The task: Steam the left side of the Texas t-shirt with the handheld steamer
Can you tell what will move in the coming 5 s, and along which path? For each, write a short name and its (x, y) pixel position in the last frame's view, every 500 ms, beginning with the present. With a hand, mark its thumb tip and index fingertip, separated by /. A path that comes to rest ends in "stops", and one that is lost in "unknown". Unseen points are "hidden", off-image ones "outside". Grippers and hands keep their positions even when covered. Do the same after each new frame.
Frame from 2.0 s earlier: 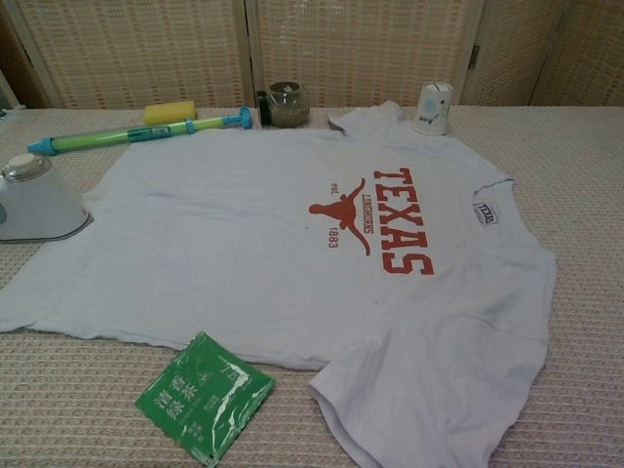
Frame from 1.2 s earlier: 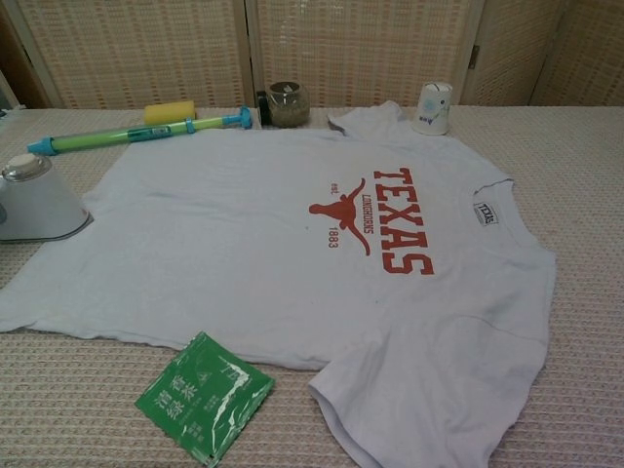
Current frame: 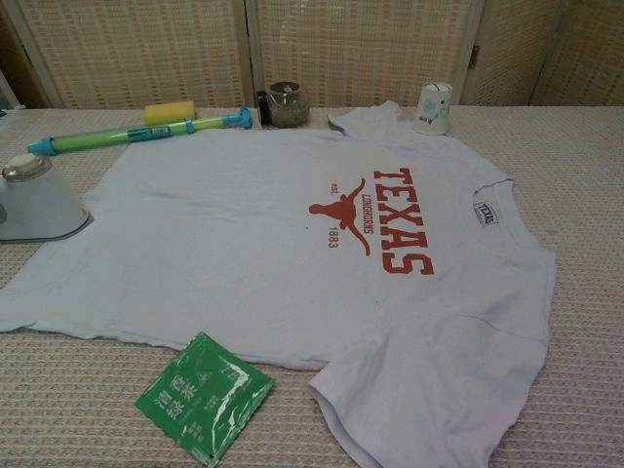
white handheld steamer: (29, 200) (29, 200) (39, 189) (64, 163) (100, 166) (146, 188) (159, 206) (141, 201) (159, 174) (168, 180) (131, 180)
left robot hand: outside outside (8, 205)/(3, 168) (28, 181)/(23, 139) (69, 181)/(64, 137) (120, 195)/(125, 154) (133, 207)/(146, 172) (119, 205)/(129, 170) (138, 181)/(143, 145) (149, 186)/(153, 153) (111, 186)/(112, 154)
right robot hand: outside outside outside outside (421, 253)/(357, 234) (396, 285)/(336, 267) (404, 302)/(346, 284) (410, 307)/(351, 287) (414, 306)/(354, 287) (411, 306)/(352, 287) (406, 308)/(347, 289)

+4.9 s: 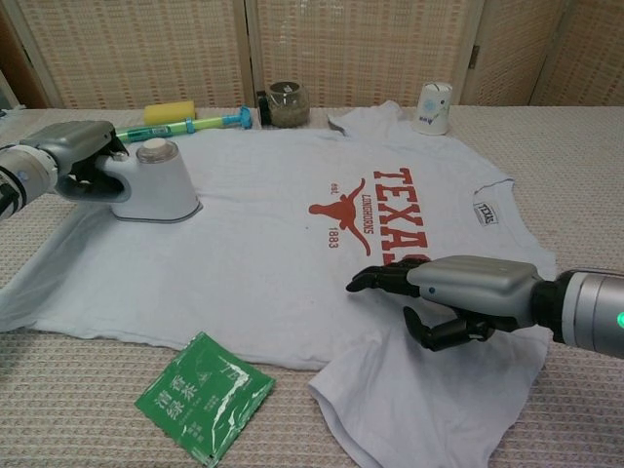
white handheld steamer: (141, 182) (88, 169) (171, 176) (175, 198) (135, 211) (80, 195) (20, 181) (10, 208) (14, 214) (13, 220) (13, 220)
left robot hand: (122, 188)/(125, 156) (65, 178)/(61, 144) (148, 179)/(152, 147) (154, 200)/(160, 168) (111, 214)/(122, 180) (70, 204)/(80, 168) outside outside outside outside outside
right robot hand: (407, 308)/(347, 289) (405, 308)/(344, 289) (413, 305)/(352, 284) (410, 304)/(349, 284) (410, 303)/(350, 282) (433, 268)/(370, 243) (519, 170)/(454, 130) (610, 125)/(541, 79) (620, 100)/(570, 50) (622, 88)/(592, 37) outside

